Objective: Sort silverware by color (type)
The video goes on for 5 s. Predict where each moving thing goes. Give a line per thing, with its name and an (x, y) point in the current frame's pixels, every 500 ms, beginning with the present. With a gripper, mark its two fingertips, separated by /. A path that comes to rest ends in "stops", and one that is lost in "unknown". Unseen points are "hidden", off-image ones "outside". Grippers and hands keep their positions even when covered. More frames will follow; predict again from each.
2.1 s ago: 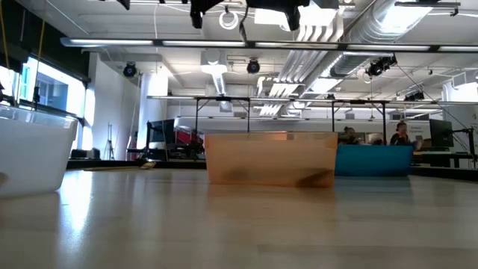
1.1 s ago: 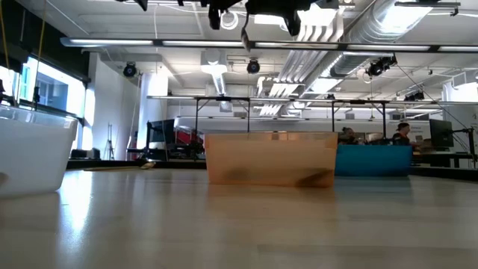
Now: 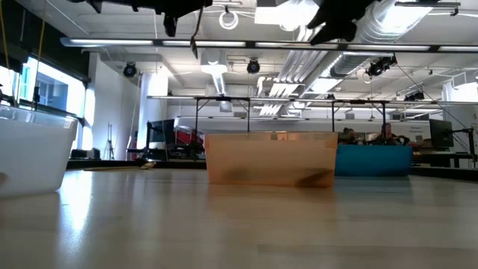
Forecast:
gold metal spoon: (196, 31) (194, 23) stops
robot's left gripper: (214, 2)/(214, 1) outside stops
robot's right gripper: (308, 28)/(310, 43) (318, 51)/(322, 65) (301, 28)/(304, 46) outside/(295, 13) outside/(295, 14) outside/(294, 5) outside outside outside stops

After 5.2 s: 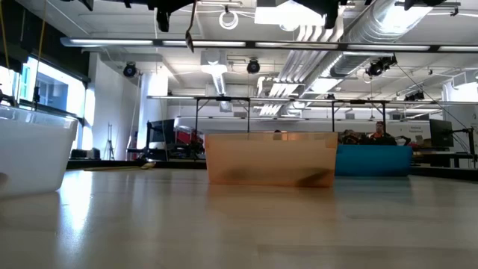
gold metal spoon: (191, 25) (129, 19) hidden hidden hidden hidden hidden hidden hidden hidden hidden
robot's left gripper: outside outside (53, 6)/(52, 5) (2, 118)/outside outside outside outside (34, 76)/outside outside outside (203, 5)/outside
robot's right gripper: outside outside outside outside/(290, 5) outside/(290, 10) outside/(290, 10) outside/(290, 12) outside/(290, 14) outside/(290, 13) outside/(290, 11) outside/(289, 5)

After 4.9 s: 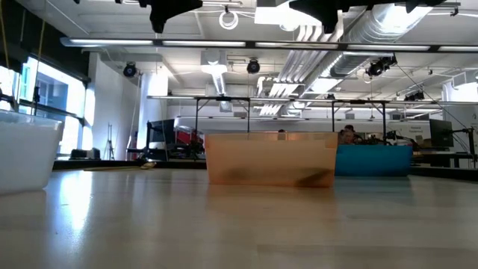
wooden spoon: (127, 167) (127, 167) (127, 167) (127, 167) (127, 167) (127, 167) (127, 167) (128, 167) (129, 167) (138, 156) (161, 127)
robot's left gripper: (204, 4)/outside (203, 6)/outside (203, 7)/outside (203, 7)/outside (203, 7)/outside (203, 32)/(209, 19) (147, 113)/(157, 113) (130, 148)/(141, 149) (130, 165)/(140, 167) (137, 167)/(138, 167) (158, 137)/(158, 137)

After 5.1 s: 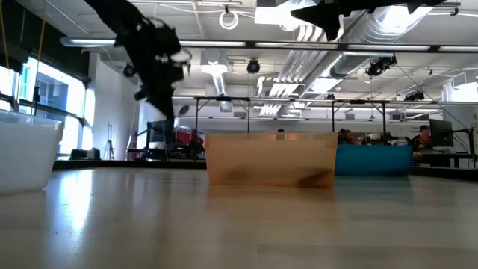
wooden spoon: (166, 122) (212, 49) (238, 10) (240, 11) (242, 12) (234, 12) (168, 11) (28, 12) (7, 75) (9, 81) hidden
robot's left gripper: (168, 121)/(168, 121) (222, 26)/(222, 26) outside outside outside outside outside (66, 6)/(66, 6) (16, 69)/(16, 69) outside outside
robot's right gripper: outside/(290, 14) outside outside outside outside outside outside outside/(281, 7) outside outside outside/(280, 5)

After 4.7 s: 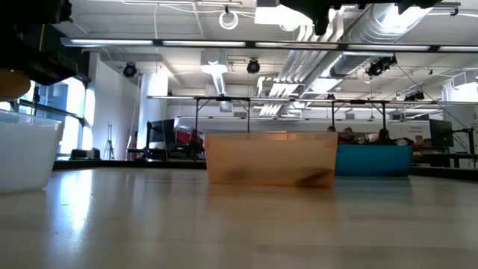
robot's right gripper: outside/(279, 0) outside/(280, 9) outside/(280, 10) outside/(280, 10) outside/(280, 10) outside/(280, 12) outside/(280, 11) stops

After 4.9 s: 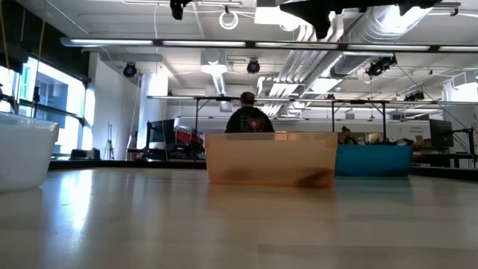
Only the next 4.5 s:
wooden utensil: hidden hidden hidden hidden hidden hidden hidden (412, 87) (297, 37) (260, 11)
robot's right gripper: outside/(280, 7) outside/(280, 9) outside/(312, 9) outside outside outside outside (474, 100)/(474, 100) (275, 31)/(275, 31) outside

